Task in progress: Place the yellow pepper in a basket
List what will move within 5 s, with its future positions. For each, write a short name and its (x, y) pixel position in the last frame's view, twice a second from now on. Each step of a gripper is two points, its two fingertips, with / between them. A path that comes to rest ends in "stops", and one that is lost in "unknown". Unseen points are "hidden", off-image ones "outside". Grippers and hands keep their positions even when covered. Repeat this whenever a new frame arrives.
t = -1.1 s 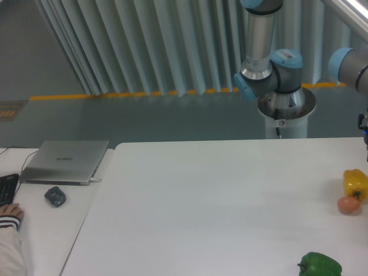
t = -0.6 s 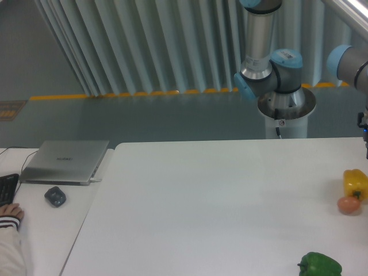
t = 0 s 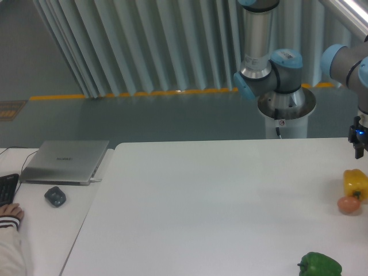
gripper: outside/(361, 159) outside/(361, 153) outside/(362, 149) outside/(358, 154) outside/(353, 157) outside/(344, 163) outside/(342, 173) outside/(344, 174) outside/(348, 180) outside/(347, 185) outside/(360, 185)

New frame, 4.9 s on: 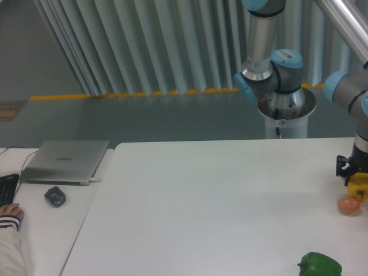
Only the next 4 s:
yellow bell pepper: (359, 185) (367, 162) hidden hidden hidden hidden hidden hidden hidden
gripper: (367, 188)/(358, 187) outside outside outside outside outside outside outside outside

